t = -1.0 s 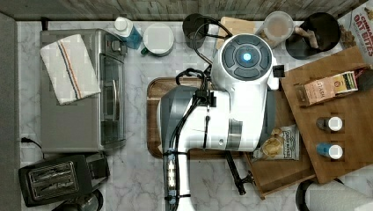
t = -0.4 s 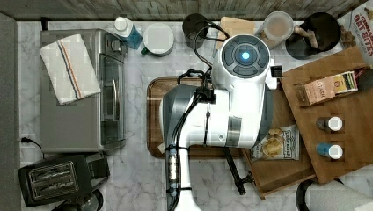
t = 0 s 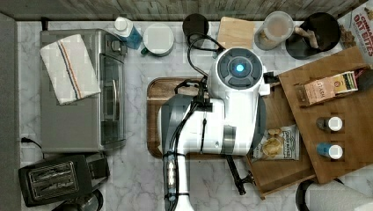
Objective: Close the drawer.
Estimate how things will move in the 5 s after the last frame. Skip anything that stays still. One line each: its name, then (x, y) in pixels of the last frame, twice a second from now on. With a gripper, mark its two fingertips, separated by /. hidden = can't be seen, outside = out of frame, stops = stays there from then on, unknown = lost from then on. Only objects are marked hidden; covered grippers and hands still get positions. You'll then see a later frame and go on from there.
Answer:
wooden drawer with black handle: (274, 138) (274, 138) (274, 138) (274, 138) (274, 138) (274, 138) (274, 138) (278, 136) (286, 132) (301, 126) (316, 120)
bag of potato chips: (274, 143) (274, 143) (274, 143) (274, 143) (274, 143) (274, 143) (274, 143) (278, 142) (286, 139) hidden hidden
gripper: (221, 100)/(217, 97) (205, 101)/(201, 99) (192, 111)/(187, 111) (195, 120)/(190, 121) (205, 139)/(201, 139) (217, 154)/(213, 155) (220, 160)/(216, 161) (226, 151)/(222, 153) (236, 146)/(232, 148) (248, 141)/(244, 144) (277, 131)/(272, 133)

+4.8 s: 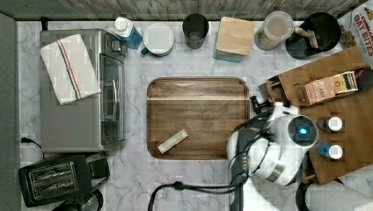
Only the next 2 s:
wooden drawer with black handle: (312, 122) (322, 118) stops
gripper: (263, 135)/(259, 137) (279, 129)/(275, 131) stops

